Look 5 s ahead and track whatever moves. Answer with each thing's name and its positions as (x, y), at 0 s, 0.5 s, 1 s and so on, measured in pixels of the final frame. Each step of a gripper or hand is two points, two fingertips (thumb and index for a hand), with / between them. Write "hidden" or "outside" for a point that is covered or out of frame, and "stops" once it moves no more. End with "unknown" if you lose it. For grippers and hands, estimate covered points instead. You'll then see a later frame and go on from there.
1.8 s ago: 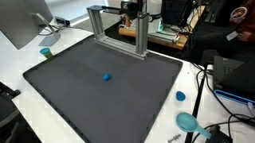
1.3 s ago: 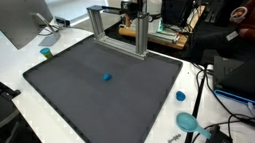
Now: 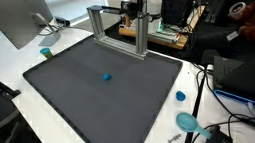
hand on the left: (233, 12)/(229, 15) (229, 6)/(224, 10) (237, 6)/(232, 9) (239, 9)/(234, 12) (240, 11)/(234, 14) (238, 12)/(232, 15) (237, 13)/(231, 16) (232, 16)/(225, 20) (232, 16)/(226, 19) (233, 14)/(226, 17) (235, 14)/(229, 17)
hand on the right: (242, 28)/(239, 31) (241, 29)/(237, 32) (246, 32)/(243, 35) (248, 32)/(245, 36) stops
gripper: outside outside outside outside outside outside outside outside (122, 1)/(132, 5) stops

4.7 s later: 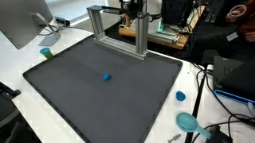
wooden roller with black grip: (128, 24) (128, 24) (128, 24) (128, 23) (128, 23) (128, 23) (128, 23) (127, 23) (127, 23) (127, 22) (119, 20)
hand on the left: (233, 14)/(227, 17) (236, 14)/(230, 17) (237, 15)/(230, 18) (236, 17)/(230, 20) (236, 19)/(230, 22) (236, 18)/(230, 21) (236, 16)/(230, 19) (236, 13)/(230, 17) (238, 15)/(232, 19) (230, 12)/(223, 15) (213, 22)/(207, 25)
gripper: (121, 1)/(131, 5) (121, 1)/(131, 4) (121, 2)/(133, 5) (123, 4)/(132, 6) (124, 4)/(133, 6) (124, 6)/(132, 8) (124, 6)/(130, 8) (123, 5)/(130, 7) (124, 5)/(130, 7) (124, 5)/(130, 7) outside

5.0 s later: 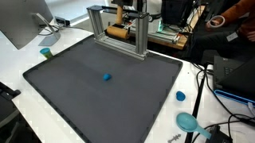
wooden roller with black grip: (119, 20) (115, 25) (115, 37) (115, 54) (106, 51) (103, 56) (96, 59) (99, 61) (103, 64) (104, 67) (104, 69)
hand on the left: (213, 22)/(207, 25) (222, 21)/(216, 25) (222, 21)/(216, 25) (216, 19)/(211, 23) (234, 16)/(227, 20) (238, 16)/(232, 20) (241, 14)/(235, 17) (245, 12)/(240, 15) (245, 16)/(239, 19) (245, 20)/(238, 23) (245, 24)/(238, 26)
gripper: outside (110, 2)/(116, 4) (110, 16)/(115, 20) (108, 38)/(115, 41) (98, 31)/(105, 34) (96, 38)/(102, 41) (89, 44)/(95, 47) (93, 46)/(98, 50) (98, 49)/(103, 53) (98, 52)/(103, 56) (99, 54)/(104, 58)

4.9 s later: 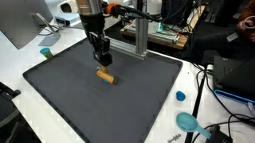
hand on the left: (245, 23)/(238, 26) (244, 24)/(237, 26) (241, 8)/(235, 12) (240, 13)/(233, 17) (239, 17)/(232, 20) (239, 20)/(232, 23) (238, 21)/(231, 24) (238, 20)/(231, 23) (238, 12)/(232, 16) (238, 13)/(231, 17) (238, 16)/(232, 19)

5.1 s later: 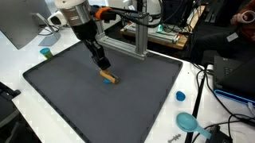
wooden roller with black grip: (106, 71) (106, 71) (101, 75) (95, 79) (96, 74) (99, 66) (106, 60) (112, 62) (109, 67) (106, 71) (105, 73)
hand on the left: (239, 16)/(232, 19) (237, 16)/(230, 20) (235, 14)/(229, 18) (233, 13)/(227, 17) outside outside outside (248, 6)/(243, 10) (247, 8)/(242, 12) (247, 9)/(241, 13) (244, 9)/(239, 13)
gripper: (97, 58)/(102, 62) (97, 58)/(102, 63) (97, 58)/(101, 63) (90, 61)/(93, 66) (81, 66)/(83, 71) (85, 53)/(89, 57) (103, 43)/(109, 46) (107, 46)/(114, 49) (104, 54)/(110, 57) (102, 56)/(107, 60) (101, 58)/(106, 62)

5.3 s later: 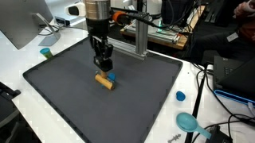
wooden roller with black grip: (104, 73) (94, 65) (100, 46) (102, 48) (101, 48) (100, 48) (101, 55) (103, 65) (102, 69) (104, 65) (105, 64)
hand on the left: (241, 7)/(235, 11) outside (234, 0)/(229, 2) (232, 5)/(227, 8) (231, 10)/(226, 14) (230, 12)/(224, 15) (233, 10)/(227, 15) (233, 10)/(227, 15) (235, 7)/(228, 12) (237, 6)/(231, 10) (235, 10)/(228, 14)
gripper: (99, 59)/(105, 64) (86, 46)/(93, 49) (90, 31)/(99, 32) (91, 36)/(102, 36) (90, 35)/(101, 32) (90, 35)/(99, 30) (91, 41)/(100, 36) (96, 55)/(104, 50) (95, 59)/(103, 54) (97, 54)/(104, 50) (98, 53)/(105, 48)

